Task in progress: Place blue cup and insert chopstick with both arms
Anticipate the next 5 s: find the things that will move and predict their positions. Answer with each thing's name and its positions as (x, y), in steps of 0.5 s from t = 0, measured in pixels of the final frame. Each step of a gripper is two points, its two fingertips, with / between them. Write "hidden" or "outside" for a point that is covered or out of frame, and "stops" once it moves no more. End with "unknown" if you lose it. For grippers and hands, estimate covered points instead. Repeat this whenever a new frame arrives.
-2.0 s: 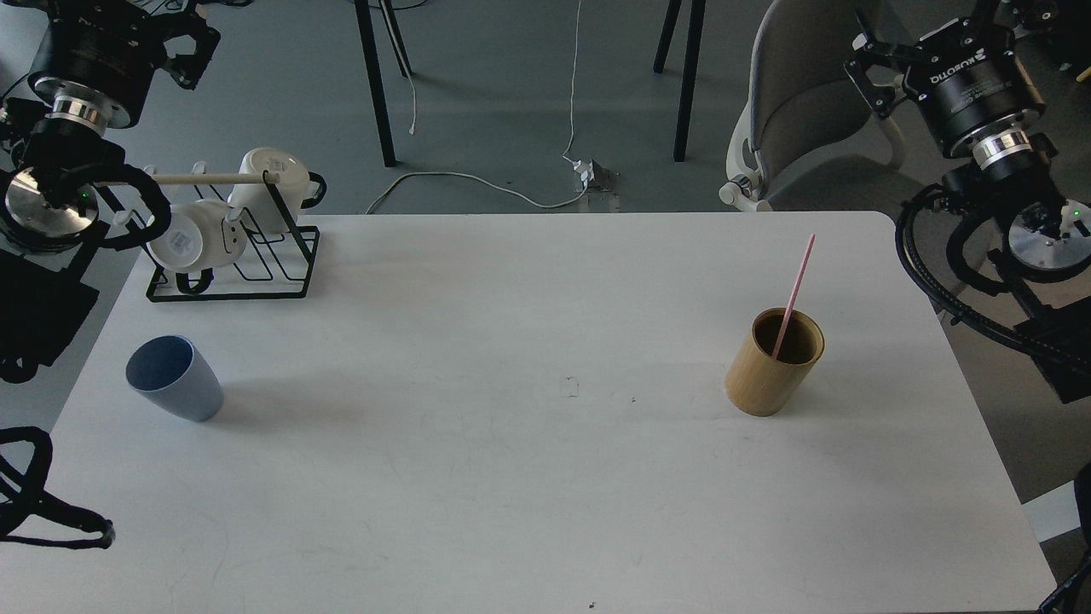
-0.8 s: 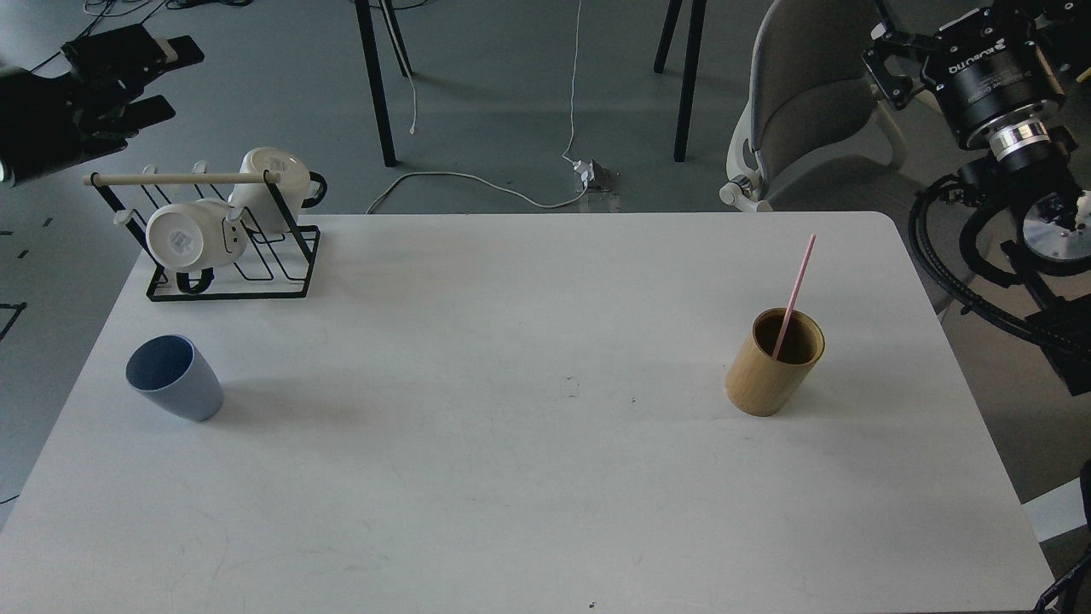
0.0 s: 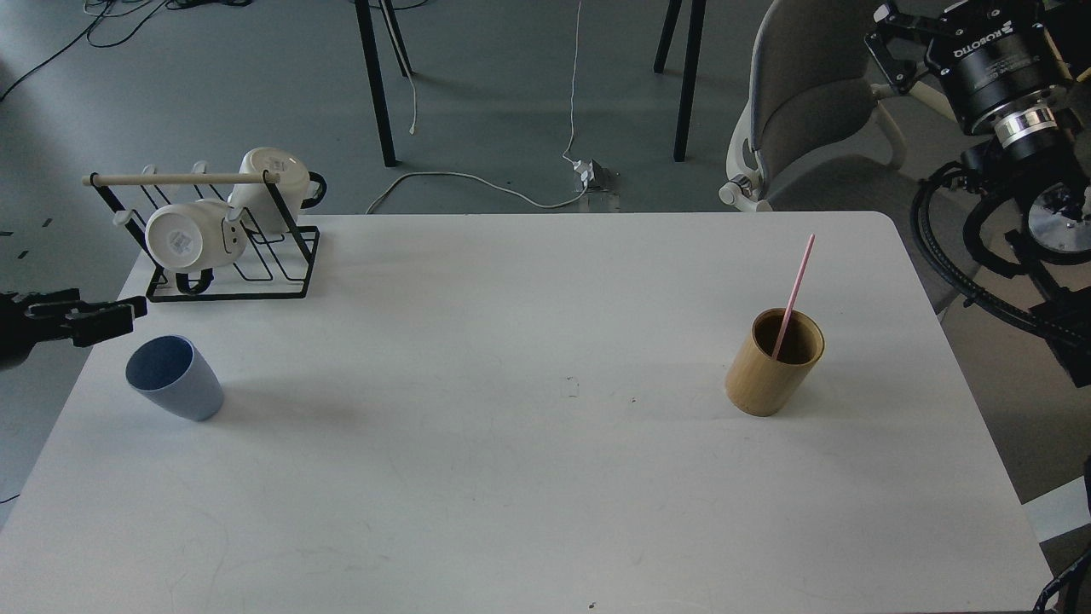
blue cup: (174, 377) (174, 377) (204, 325) (294, 268) (459, 313) (612, 358) (587, 382) (576, 392) stops
robot's left gripper: (129, 303)/(72, 297) (140, 352)/(109, 346) (135, 356)/(132, 356) (263, 238)/(261, 237) (532, 267)/(531, 265) (593, 328)/(592, 325) (575, 364)/(567, 352) (615, 325)/(571, 286) (514, 28)/(497, 97) outside/(347, 14) outside/(338, 36)
robot's right gripper: outside outside outside outside outside outside outside outside outside/(899, 35) (813, 103)/(873, 107) (791, 226)/(839, 221)

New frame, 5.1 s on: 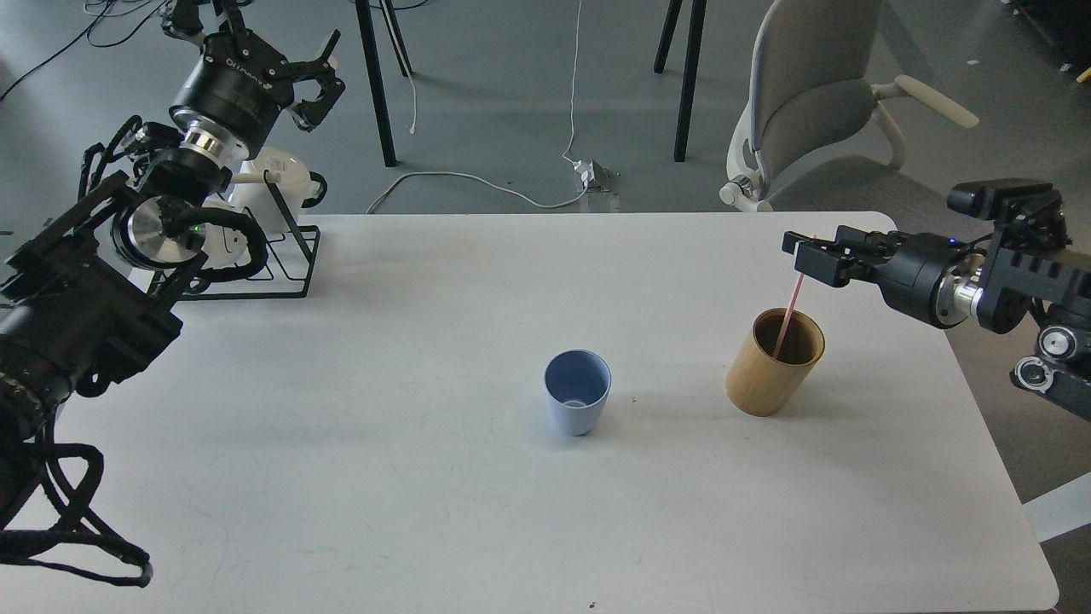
pink chopstick: (789, 314) (789, 314) (794, 303) (802, 288) (770, 193) (642, 179) (582, 298) (580, 346) stops
robot's right gripper: (785, 242)/(831, 238) (781, 272)/(799, 271) (783, 281)/(791, 280) (799, 279)/(799, 279) (826, 95)/(827, 94) (609, 165)/(610, 165) (581, 253)/(584, 252) (572, 289)/(595, 285) (585, 145)/(637, 156) outside outside/(812, 32)

